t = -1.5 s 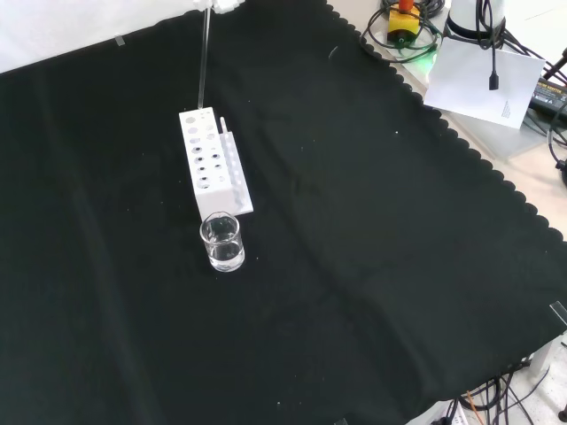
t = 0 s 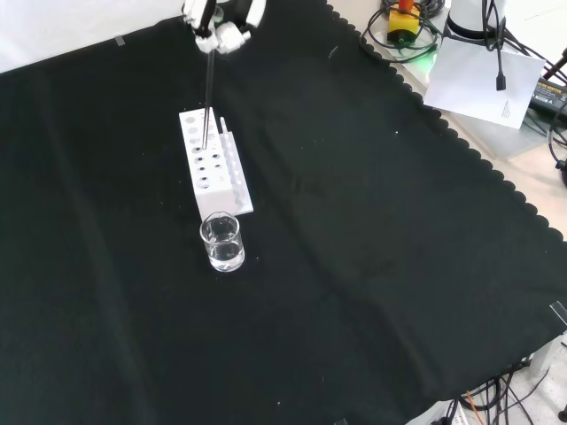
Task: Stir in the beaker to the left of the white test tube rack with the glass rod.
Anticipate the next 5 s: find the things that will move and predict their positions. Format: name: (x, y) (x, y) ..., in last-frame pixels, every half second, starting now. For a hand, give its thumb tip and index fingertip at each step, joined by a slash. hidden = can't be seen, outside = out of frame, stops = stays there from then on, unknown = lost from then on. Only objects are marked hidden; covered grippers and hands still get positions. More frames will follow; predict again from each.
glass rod: (209, 90) (216, 127) (220, 144) (223, 165) (224, 183) (226, 201) (227, 214) (226, 208) (225, 202) (223, 209) (219, 209)
white robot hand: (217, 44)/(208, 44) (223, 81)/(214, 82) (227, 98)/(218, 100) (229, 122)/(221, 123) (230, 143)/(222, 145) (230, 163)/(222, 166) (230, 179)/(222, 181) (229, 172)/(221, 175) (228, 166)/(220, 169) (227, 173)/(219, 175) (223, 173)/(214, 176)

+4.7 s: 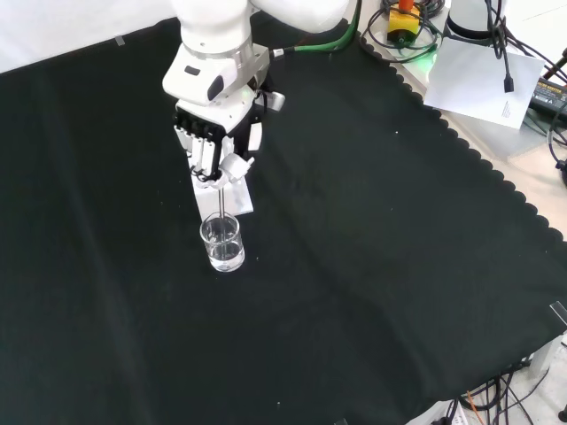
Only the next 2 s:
glass rod: (222, 214) (217, 205) (235, 207) (217, 204) (206, 203)
white robot hand: (226, 179)/(218, 182) (221, 169)/(212, 173) (240, 171)/(232, 174) (218, 168)/(209, 171) (205, 166)/(196, 169)

